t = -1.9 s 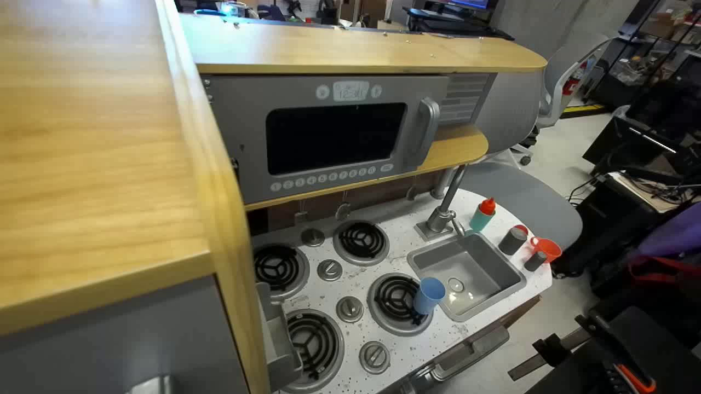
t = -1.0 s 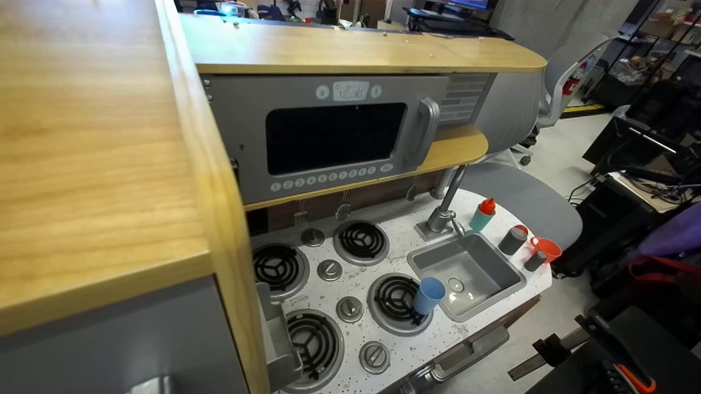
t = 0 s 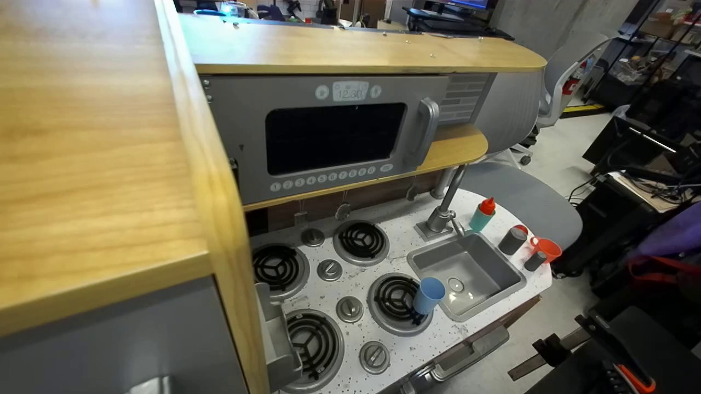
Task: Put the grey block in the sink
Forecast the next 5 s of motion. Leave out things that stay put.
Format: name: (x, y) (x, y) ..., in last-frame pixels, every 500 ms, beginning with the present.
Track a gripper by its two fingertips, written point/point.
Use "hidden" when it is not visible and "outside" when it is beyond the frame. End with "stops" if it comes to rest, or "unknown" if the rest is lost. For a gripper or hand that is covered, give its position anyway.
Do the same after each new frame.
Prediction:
gripper: outside outside outside/(684, 38) (670, 91)/(640, 94) (636, 135)/(609, 139) (595, 166)/(569, 172) (573, 180)/(548, 187) (566, 194)/(542, 203) (556, 214)/(533, 224) (550, 224)/(526, 234) (538, 230)/(513, 240)

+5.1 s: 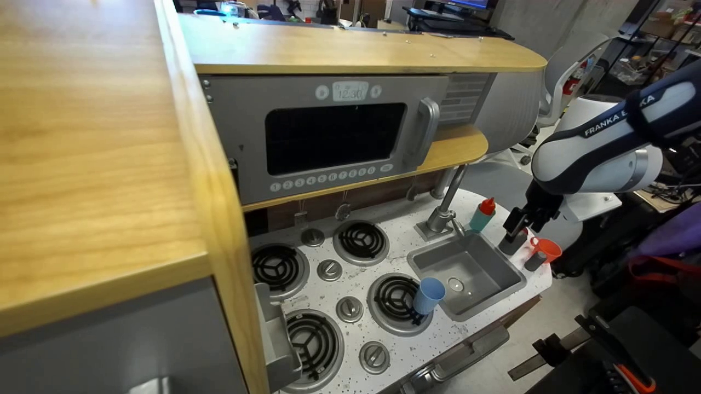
grey cylindrical block: (513, 241) (506, 237) (499, 233) (492, 233) (482, 250) (473, 267) (466, 275) (459, 280) (452, 286) stops
gripper: (535, 230)/(510, 240) (523, 235)/(510, 241) (510, 218)/(499, 223) (504, 228)/(493, 233) (495, 239)/(484, 245) (479, 257)/(469, 266) (478, 271)/(468, 281) (467, 275)/(457, 284) (463, 272)/(449, 281) (469, 263)/(443, 280) (489, 253)/(459, 263)

